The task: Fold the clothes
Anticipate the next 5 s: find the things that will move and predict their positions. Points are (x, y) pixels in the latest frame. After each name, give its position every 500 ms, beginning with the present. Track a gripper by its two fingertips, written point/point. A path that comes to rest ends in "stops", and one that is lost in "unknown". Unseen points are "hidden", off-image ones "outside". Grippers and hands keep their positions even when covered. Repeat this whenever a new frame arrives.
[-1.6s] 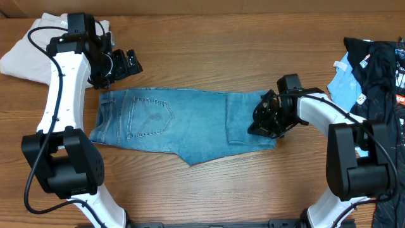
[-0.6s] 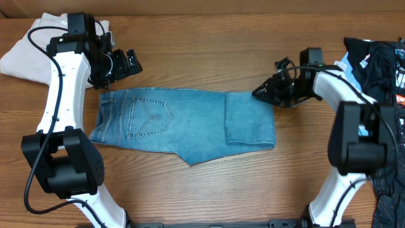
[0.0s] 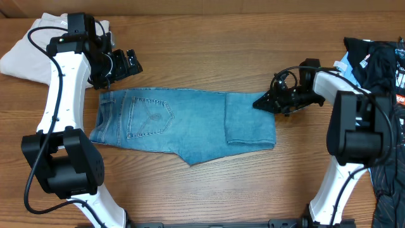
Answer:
blue denim jeans: (182, 123) (182, 123) (182, 123) (182, 123) (182, 123) (181, 123) (180, 123) (186, 122) (212, 118) (210, 118) (199, 119)
robot's right gripper: (254, 106)/(254, 106) (257, 113)/(258, 113) (253, 134)/(253, 134) (272, 109)/(277, 114) (274, 104)/(292, 115) (266, 114)/(281, 125) (261, 124)/(265, 127) (270, 126)/(270, 126) (295, 110)/(296, 110) (281, 109)/(282, 109) (257, 111)/(258, 111)

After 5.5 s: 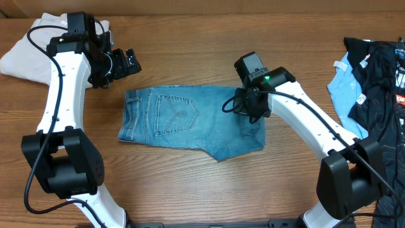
robot's right gripper: (243, 111)/(244, 111) (220, 115)/(225, 115) (208, 113)/(224, 115) (217, 87)/(223, 88) (211, 98)/(211, 98) (213, 90)/(213, 90) (205, 114)/(205, 115) (210, 127)/(210, 127) (218, 122)/(222, 125) (225, 144)/(225, 144) (226, 116)/(227, 117)

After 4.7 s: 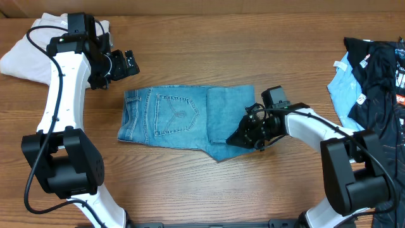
robot's left gripper: (111, 82)/(138, 71) (111, 81)/(138, 70) (111, 80)/(139, 70) (112, 81)/(139, 70) (112, 81)/(139, 70) (112, 81)/(139, 70) (108, 81)/(136, 71) (111, 93)/(137, 84) (111, 106)/(134, 97) (116, 109)/(137, 100) (133, 109)/(143, 103)
robot's right gripper: (227, 142)/(227, 142) (226, 117)/(228, 118) (215, 138)/(215, 138) (219, 130)/(220, 130) (218, 97)/(220, 99) (212, 102)/(214, 103) (216, 85)/(224, 92) (250, 84)/(272, 96) (257, 93)/(282, 104) stops

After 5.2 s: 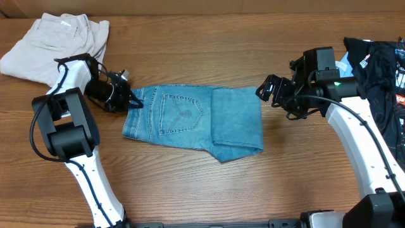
blue denim jeans: (196, 120) (195, 120) (186, 115) (176, 110) (183, 106) (195, 106) (200, 109) (201, 110) (204, 112) (207, 114) (207, 115)
robot's left gripper: (141, 107)/(142, 107) (138, 107)/(138, 107) (102, 98)/(102, 97) (123, 82)/(124, 82) (155, 71)/(156, 71) (177, 72)/(178, 72) (191, 74)/(192, 74) (192, 74)/(193, 74) (198, 76)/(199, 76) (211, 84)/(212, 84) (213, 92)/(214, 92)
robot's right gripper: (257, 93)/(282, 105) (257, 96)/(282, 107) (257, 96)/(283, 107) (259, 95)/(284, 107) (257, 100)/(281, 111) (250, 114)/(259, 119) (241, 123)/(245, 125) (238, 126)/(240, 127) (234, 126)/(235, 126) stops

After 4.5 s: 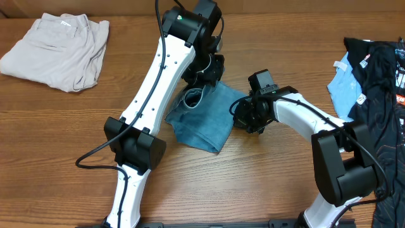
robot's left gripper: (211, 85)/(212, 85) (214, 93)/(215, 93) (221, 95)/(224, 95) (221, 94)/(227, 94) (213, 92)/(239, 94) (198, 85)/(229, 87) (165, 80)/(196, 76) (164, 80)/(194, 77) (163, 80)/(194, 77) (162, 78)/(192, 75) (160, 78)/(191, 75)
robot's right gripper: (233, 124)/(235, 125) (234, 123)/(235, 124) (234, 122)/(235, 123) (234, 122)/(236, 123) (241, 122)/(242, 123) (257, 104)/(266, 112) (235, 90)/(238, 92) (228, 108)/(228, 108) (245, 93)/(246, 93) (215, 114)/(215, 114) (211, 142)/(212, 142)

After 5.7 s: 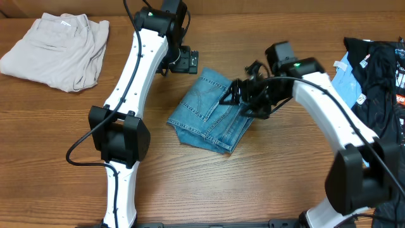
blue denim jeans: (211, 111) (211, 111) (211, 111) (211, 111) (211, 111) (213, 113) (215, 86) (169, 66) (163, 60) (181, 56) (196, 52)
robot's left gripper: (161, 72)/(191, 72) (165, 78)/(191, 82) (174, 87)/(195, 89) (175, 92)/(195, 93) (185, 103)/(203, 101) (194, 108)/(195, 108) (193, 86)/(194, 85) (148, 76)/(148, 75) (147, 75)/(147, 74) (183, 88)/(192, 62) (178, 85)/(192, 63)
robot's right gripper: (221, 104)/(240, 114) (226, 102)/(249, 112) (226, 102)/(249, 112) (226, 102)/(249, 111) (226, 101)/(249, 110) stops

